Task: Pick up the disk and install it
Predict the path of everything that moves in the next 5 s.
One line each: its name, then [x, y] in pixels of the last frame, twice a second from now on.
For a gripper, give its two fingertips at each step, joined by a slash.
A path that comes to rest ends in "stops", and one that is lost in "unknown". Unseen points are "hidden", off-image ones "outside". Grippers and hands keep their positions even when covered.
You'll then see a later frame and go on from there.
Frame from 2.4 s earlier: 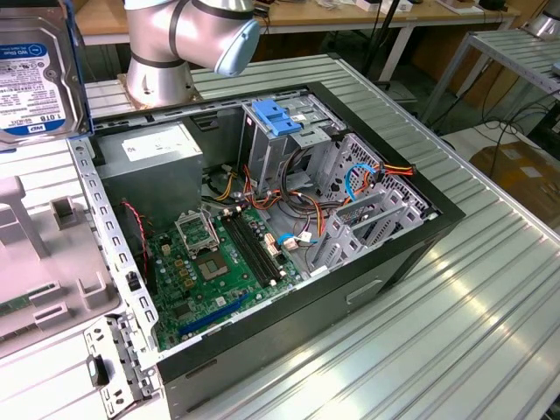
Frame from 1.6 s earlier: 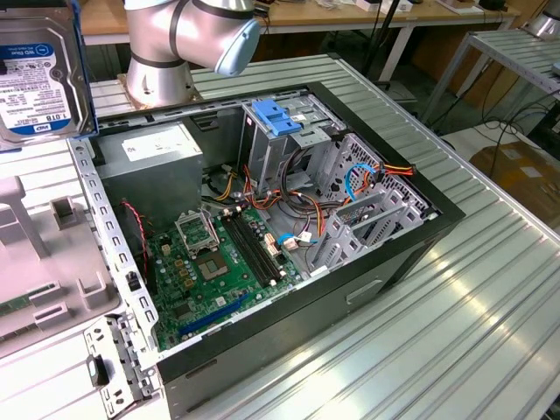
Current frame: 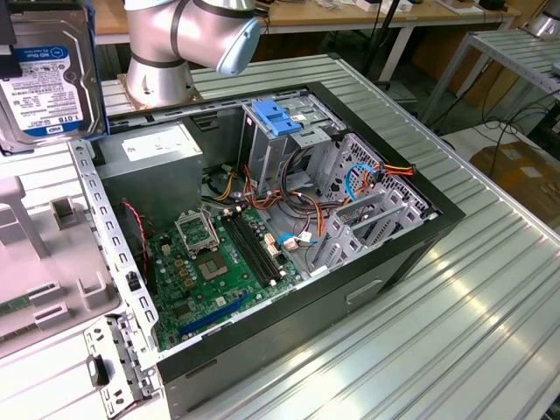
hard disk in blue caddy: [39, 75] [43, 78] [48, 80] [53, 82] [58, 85] [65, 88] [72, 91] [77, 93] [83, 96] [89, 99] [94, 101]
gripper: [3, 61]/[9, 79] [6, 63]/[12, 81] [11, 65]/[18, 83] [17, 67]/[24, 85] [26, 69]/[33, 87] [37, 71]/[44, 89] [44, 73]/[52, 91] [50, 75]/[58, 94] [57, 78]/[65, 97] [63, 81]/[72, 100] [70, 83]/[79, 102]

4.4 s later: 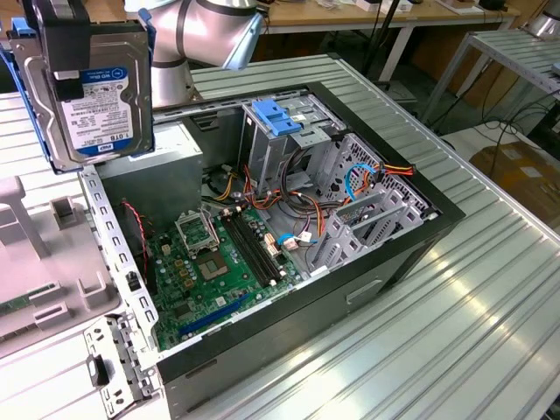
hard disk in blue caddy: [87, 98] [93, 101] [100, 104] [108, 108] [116, 113] [124, 117] [132, 122] [141, 125] [150, 129] [158, 133] [167, 137]
gripper: [62, 81]/[71, 99] [68, 83]/[77, 101] [75, 86]/[85, 105] [82, 90]/[92, 109] [87, 94]/[97, 113] [96, 100]/[107, 120] [108, 107]/[119, 127] [118, 111]/[129, 132] [128, 115]/[140, 136] [136, 118]/[147, 138] [144, 121]/[156, 142]

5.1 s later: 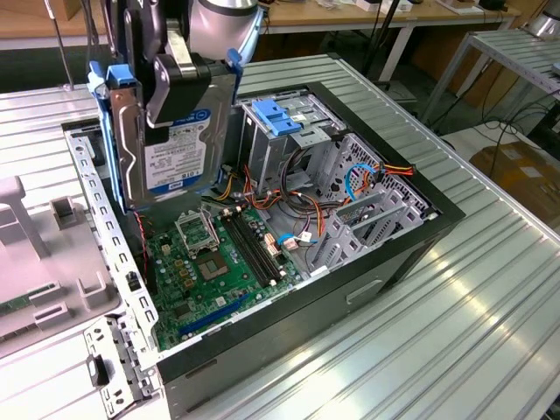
hard disk in blue caddy: [169, 137] [180, 142] [192, 146] [203, 150] [213, 154] [225, 158] [239, 164] [286, 175] [316, 180] [334, 180] [348, 177]
gripper: [145, 121]/[157, 142] [154, 125]/[167, 146] [163, 129]/[176, 150] [175, 133]/[188, 155] [190, 138]/[204, 160] [203, 143]/[218, 165] [218, 148]/[233, 170] [236, 153]/[251, 175] [299, 163]/[317, 185] [321, 163]/[339, 185] [334, 163]/[352, 184]

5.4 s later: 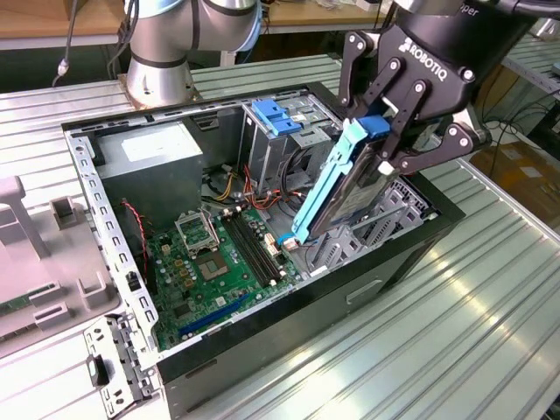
hard disk in blue caddy: [361, 175] [365, 171] [371, 168] [389, 164] [403, 161] [413, 159] [424, 157] [435, 156] [439, 156] stops
gripper: [348, 160]/[366, 180] [350, 155]/[367, 176] [362, 151]/[379, 171] [382, 145]/[399, 164] [395, 142]/[412, 160] [409, 138]/[426, 156] [420, 136]/[437, 154] [432, 137]/[449, 154] [437, 137]/[453, 154] stops

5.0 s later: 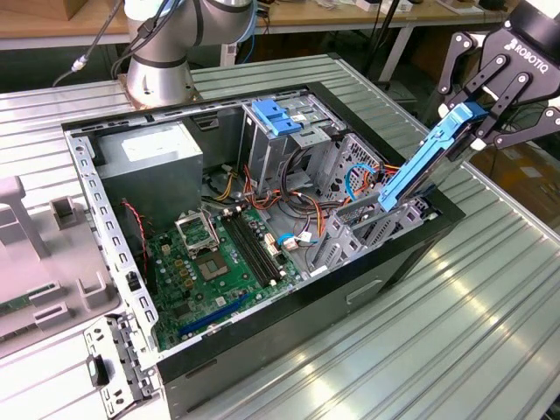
hard disk in blue caddy: [441, 157] [444, 156] [447, 156] [448, 158] [444, 160] [438, 162] [436, 163] [434, 163] [431, 164] [427, 165] [422, 166]
gripper: [437, 136]/[454, 154] [441, 136]/[458, 153] [443, 135]/[460, 152] [445, 137]/[462, 154] [441, 141]/[458, 157] [434, 143]/[450, 160] [432, 143]/[449, 160] [431, 144]/[448, 161] [429, 145]/[446, 162] [427, 147]/[444, 164] [421, 148]/[438, 166]

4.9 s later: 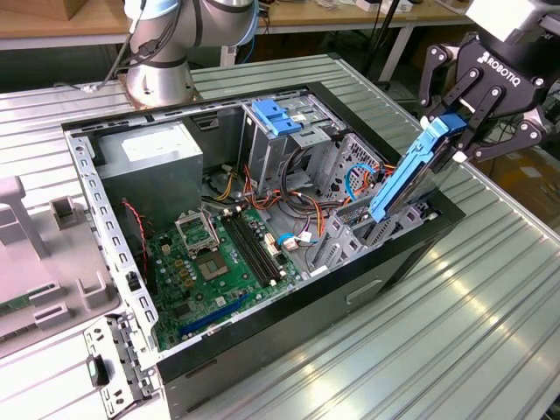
hard disk in blue caddy: [424, 166] [414, 167] [404, 168] [393, 170] [389, 174] [385, 178] [382, 183] [379, 188] [374, 197] [365, 213] [356, 230]
gripper: [423, 148]/[439, 165] [412, 149]/[429, 166] [401, 147]/[417, 164] [393, 148]/[408, 165] [387, 155]/[402, 172] [383, 162]/[398, 178] [379, 169]/[393, 185] [378, 172]/[391, 188] [377, 171]/[392, 189] [376, 169]/[394, 190] [379, 175]/[389, 186]

